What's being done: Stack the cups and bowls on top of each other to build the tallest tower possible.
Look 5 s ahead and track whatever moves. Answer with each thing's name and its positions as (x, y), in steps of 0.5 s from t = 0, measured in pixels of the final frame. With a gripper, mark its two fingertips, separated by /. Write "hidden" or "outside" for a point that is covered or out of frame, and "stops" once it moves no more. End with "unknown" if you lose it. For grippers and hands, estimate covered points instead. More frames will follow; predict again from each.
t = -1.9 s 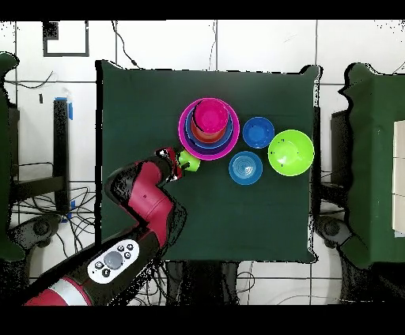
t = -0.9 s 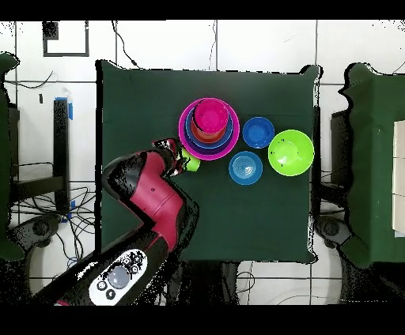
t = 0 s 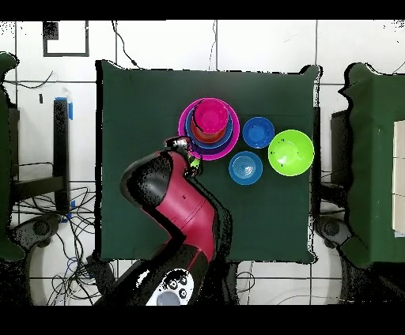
gripper: (196, 140)/(199, 153) (188, 147)/(191, 161) (184, 153)/(189, 166) (171, 152)/(178, 164) (174, 144)/(179, 156) (188, 133)/(191, 146) (187, 129)/(188, 141) (176, 128)/(176, 141) (171, 127)/(172, 140) (172, 136)/(172, 149) (174, 139)/(173, 152)

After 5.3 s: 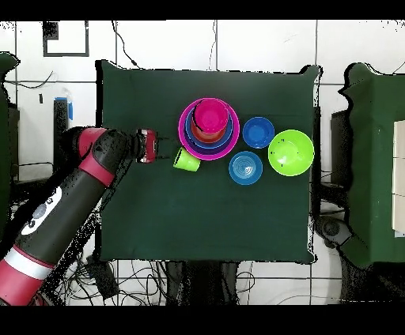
gripper: (173, 140)/(172, 153) (165, 145)/(165, 157) (165, 150)/(165, 162) (170, 154)/(170, 166) (178, 157)/(178, 169) (186, 158)/(186, 170) (192, 154)/(192, 166) (194, 161)/(194, 161) stops

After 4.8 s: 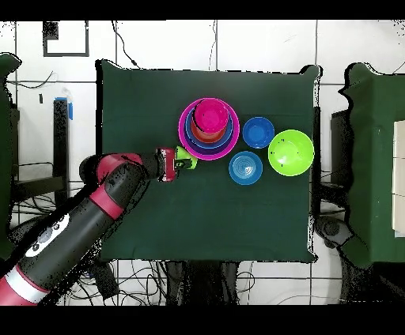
gripper: (194, 162)/(194, 162) (192, 161)/(192, 165) (193, 158)/(193, 170) (191, 156)/(191, 169) (183, 154)/(183, 166) (179, 156)/(178, 168) (177, 155)/(177, 167) (174, 152)/(173, 164) (169, 153)/(168, 165) (162, 151)/(161, 163) (162, 151)/(162, 163)

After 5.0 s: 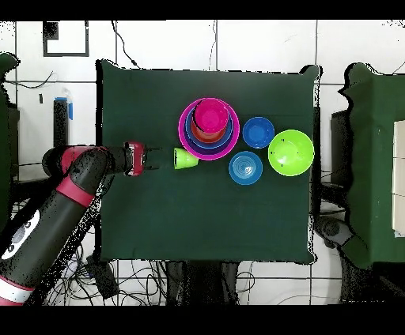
small green cup: (185, 159) (185, 159) (185, 159) (185, 159) (186, 159) (191, 158) (194, 159) stops
gripper: (162, 151)/(162, 163) (165, 153)/(164, 165) (166, 154)/(165, 166) (169, 157)/(168, 169) (175, 161)/(173, 173) (181, 164)/(180, 175) (186, 163)/(185, 174) (185, 162)/(184, 173) (184, 160)/(183, 172) (186, 158)/(186, 170) (188, 154)/(188, 166)

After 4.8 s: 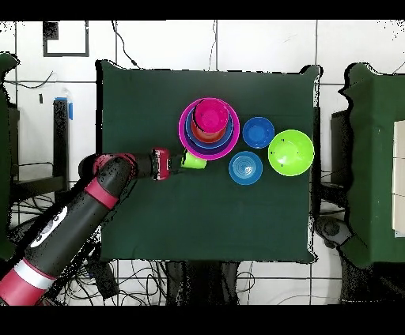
small green cup: (194, 159) (195, 158) (196, 157) (198, 156) (201, 154) (194, 152) (180, 148) (172, 148) (184, 128) (203, 103) (223, 94)
large magenta bowl: (209, 129) (210, 128) (214, 126) (218, 123) (222, 120) (222, 120) (222, 120) (222, 120) (222, 120) (222, 120) hidden
dark blue bowl: (209, 130) (210, 129) (213, 127) (218, 124) (222, 121) (222, 121) (222, 121) (222, 121) (222, 121) (222, 121) hidden
medium blue bowl: (209, 126) (210, 125) (213, 123) (218, 120) (222, 117) (222, 117) (222, 117) (222, 117) (222, 117) (222, 117) hidden
red cup: (209, 126) (209, 125) (212, 123) (216, 120) (221, 118) (221, 118) (221, 118) (221, 118) (221, 118) (221, 118) hidden
pink cup: (211, 116) (212, 115) (215, 112) (219, 109) (226, 105) stops
gripper: (187, 156)/(187, 168) (189, 152)/(189, 164) (192, 154)/(192, 165) (203, 165)/(203, 166) (205, 165)/(205, 165) (199, 162)/(199, 162) (185, 157)/(185, 157) (175, 165)/(175, 165) (192, 148)/(192, 148) (215, 124)/(215, 124) (240, 109)/(240, 109)

